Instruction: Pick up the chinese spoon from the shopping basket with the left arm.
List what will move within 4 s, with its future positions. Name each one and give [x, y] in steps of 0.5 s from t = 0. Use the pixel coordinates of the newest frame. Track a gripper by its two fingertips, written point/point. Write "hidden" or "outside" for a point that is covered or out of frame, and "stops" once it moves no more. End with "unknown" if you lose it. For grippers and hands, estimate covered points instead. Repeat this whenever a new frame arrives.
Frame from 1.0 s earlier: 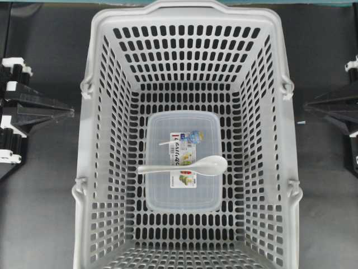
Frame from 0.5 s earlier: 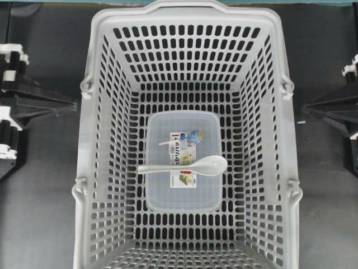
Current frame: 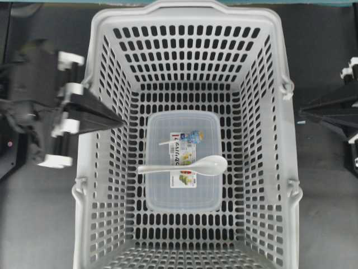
white chinese spoon: [187, 167] [187, 167] [187, 167] [187, 167] [188, 167] [193, 161] [198, 152] [196, 155] [195, 156]
robot's left gripper: [126, 122]/[126, 126] [162, 121]/[158, 161] [188, 147]/[183, 186] [188, 154]/[184, 190] [186, 167]/[185, 176] [197, 157]/[196, 168] [201, 143]/[201, 156] [202, 144]/[201, 157] [200, 148]/[199, 160]
robot's right gripper: [309, 121]/[307, 107] [308, 140]/[304, 95] [308, 139]/[304, 95] [308, 139]/[304, 95] [307, 139]/[304, 95] [307, 139]/[304, 95] [308, 139]/[304, 96] stops

